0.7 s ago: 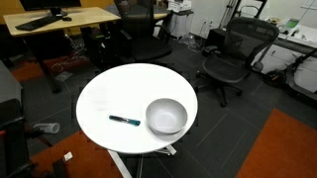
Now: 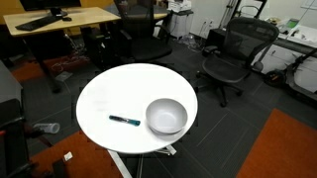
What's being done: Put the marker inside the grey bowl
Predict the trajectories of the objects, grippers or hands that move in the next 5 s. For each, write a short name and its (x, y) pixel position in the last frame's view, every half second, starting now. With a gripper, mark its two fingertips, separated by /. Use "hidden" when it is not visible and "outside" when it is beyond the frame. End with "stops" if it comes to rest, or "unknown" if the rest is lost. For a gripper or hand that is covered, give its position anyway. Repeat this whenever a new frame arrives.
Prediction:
gripper: (42, 7)/outside (60, 15)/(61, 4) (83, 32)/(88, 21) (84, 51)/(96, 38) (81, 68)/(97, 53) (89, 84)/(105, 68) (97, 102)/(112, 86) (105, 107)/(118, 91) (111, 110)/(121, 93) (113, 117)/(123, 100) (120, 121)/(129, 104)

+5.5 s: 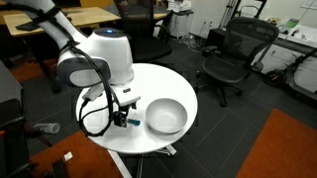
teal and black marker: (124, 120) (124, 120) (124, 120) (125, 118) (126, 109) (133, 96) (147, 93) (154, 103) (160, 112) (164, 119) (165, 123)
gripper: (125, 126)/(134, 109) (127, 128)/(135, 112) (130, 126)/(134, 118) (131, 124)/(133, 120) (131, 115)/(133, 111) (139, 100)/(141, 96) (157, 94)/(159, 90) (172, 98)/(173, 95) (171, 105)/(172, 101) (170, 110)/(174, 99) (172, 110)/(176, 95)

